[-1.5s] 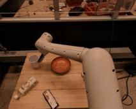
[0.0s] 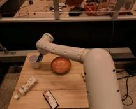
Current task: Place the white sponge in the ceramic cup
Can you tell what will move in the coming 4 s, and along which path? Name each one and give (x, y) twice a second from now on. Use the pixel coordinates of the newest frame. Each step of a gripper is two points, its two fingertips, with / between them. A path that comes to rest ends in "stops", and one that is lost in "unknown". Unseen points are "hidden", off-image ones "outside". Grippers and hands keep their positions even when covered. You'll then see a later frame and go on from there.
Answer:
blue snack bar packet: (40, 57) (40, 57) (39, 57) (39, 57) (38, 56) (38, 56) (38, 55) (40, 55) (38, 58)
robot's right gripper: (44, 54)/(43, 53) (43, 53)/(42, 53) (43, 53)/(41, 52) (42, 53)/(40, 52) (43, 53)/(39, 51) (44, 54)/(37, 49) (45, 54)/(35, 48) (45, 54)/(34, 47) (42, 53)/(37, 49)

